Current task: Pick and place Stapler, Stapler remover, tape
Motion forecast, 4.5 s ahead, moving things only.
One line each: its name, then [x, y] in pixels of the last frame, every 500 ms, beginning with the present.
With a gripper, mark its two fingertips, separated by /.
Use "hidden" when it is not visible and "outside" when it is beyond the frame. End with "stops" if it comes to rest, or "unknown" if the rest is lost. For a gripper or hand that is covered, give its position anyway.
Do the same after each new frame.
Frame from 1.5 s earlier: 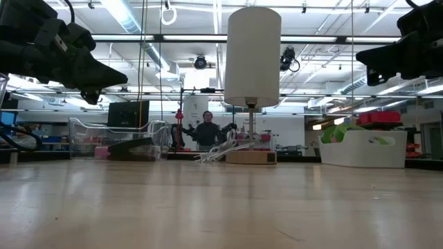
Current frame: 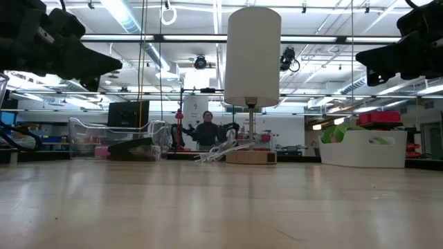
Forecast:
robot's left gripper: [120, 66]/[120, 65] [114, 60]/[113, 59] stops

